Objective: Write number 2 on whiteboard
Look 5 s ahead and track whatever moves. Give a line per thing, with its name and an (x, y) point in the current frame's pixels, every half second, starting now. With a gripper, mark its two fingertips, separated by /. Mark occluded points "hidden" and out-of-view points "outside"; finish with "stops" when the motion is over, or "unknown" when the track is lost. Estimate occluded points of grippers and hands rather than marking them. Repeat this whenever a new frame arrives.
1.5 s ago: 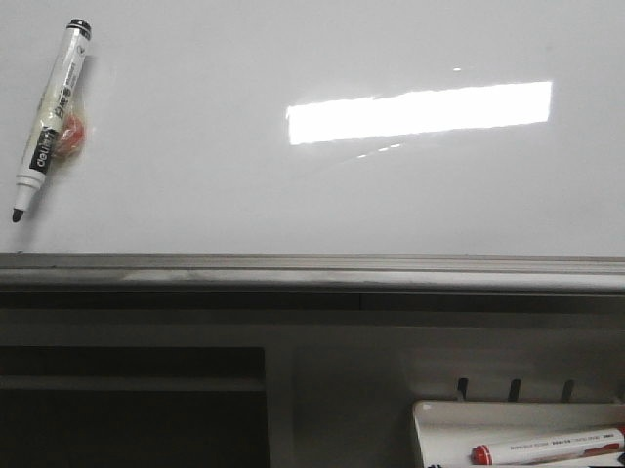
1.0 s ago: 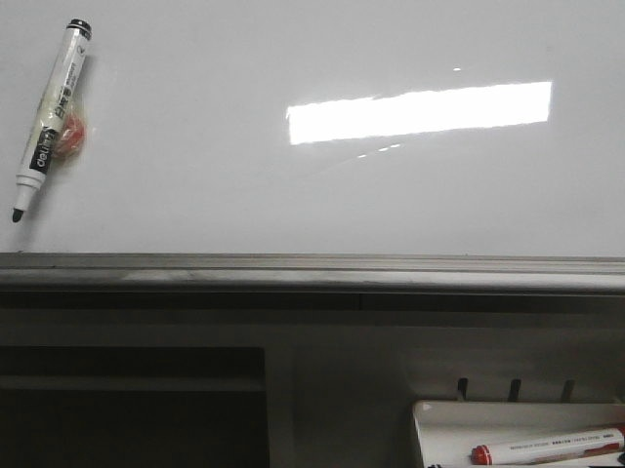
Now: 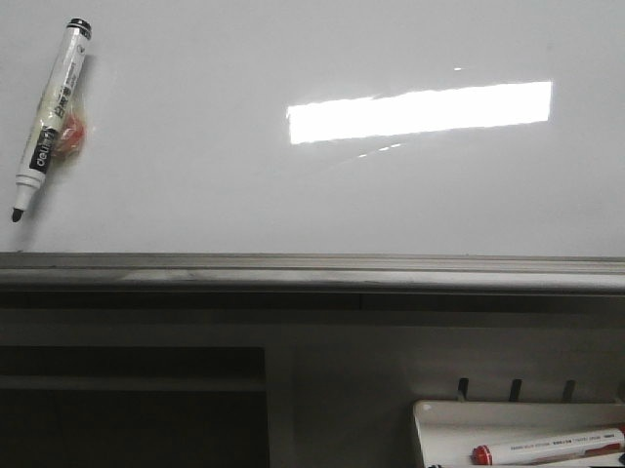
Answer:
black whiteboard marker: (52, 120) (52, 120) (52, 120) (52, 120) (52, 120) (52, 120) (62, 118) (75, 95) (145, 70) (214, 91) (225, 95)
left gripper: outside outside outside outside outside (84, 138)/(44, 119) (70, 167)/(38, 150) (72, 156)/(43, 139) (122, 144)/(93, 108) (164, 179)/(141, 128) (170, 184)/(148, 130)

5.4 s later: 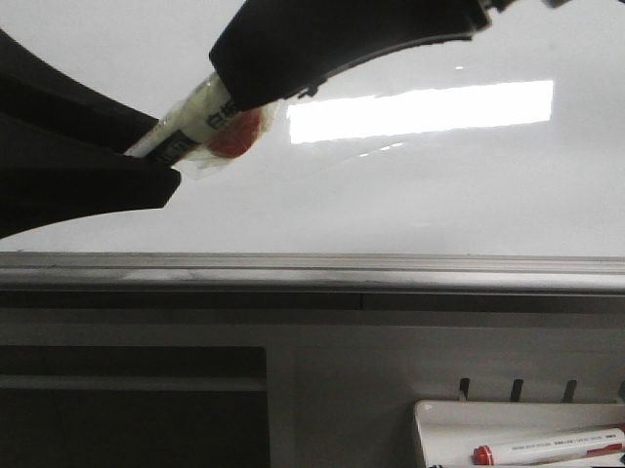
black whiteboard marker: (234, 97) (230, 53) (229, 22) (253, 8) (255, 13) (256, 54) (301, 106) (347, 158) (303, 93) (272, 45) (261, 26)
left gripper: (174, 188)/(153, 132) (71, 80)/(19, 0) outside outside outside outside outside outside outside (81, 137)/(86, 25) (203, 131)/(176, 42)
right gripper: (226, 85)/(241, 81) (231, 38)/(244, 35) (240, 12)/(251, 9) outside outside (259, 41)/(269, 39) (303, 95)/(315, 91) (348, 148)/(361, 142) (313, 74)/(328, 72) (287, 21)/(303, 22) (279, 10)/(296, 12)

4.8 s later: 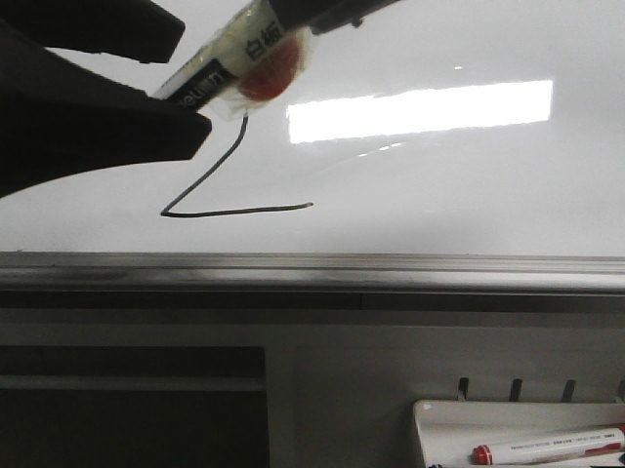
black whiteboard marker: (264, 32) (257, 16) (210, 13) (43, 64) (42, 119) (49, 119) stops
left gripper: (203, 137)/(178, 41) (204, 121)/(174, 44) (174, 109)/(139, 44) (59, 132)/(19, 47) (74, 183)/(53, 97) (91, 169)/(53, 87) outside outside outside outside outside

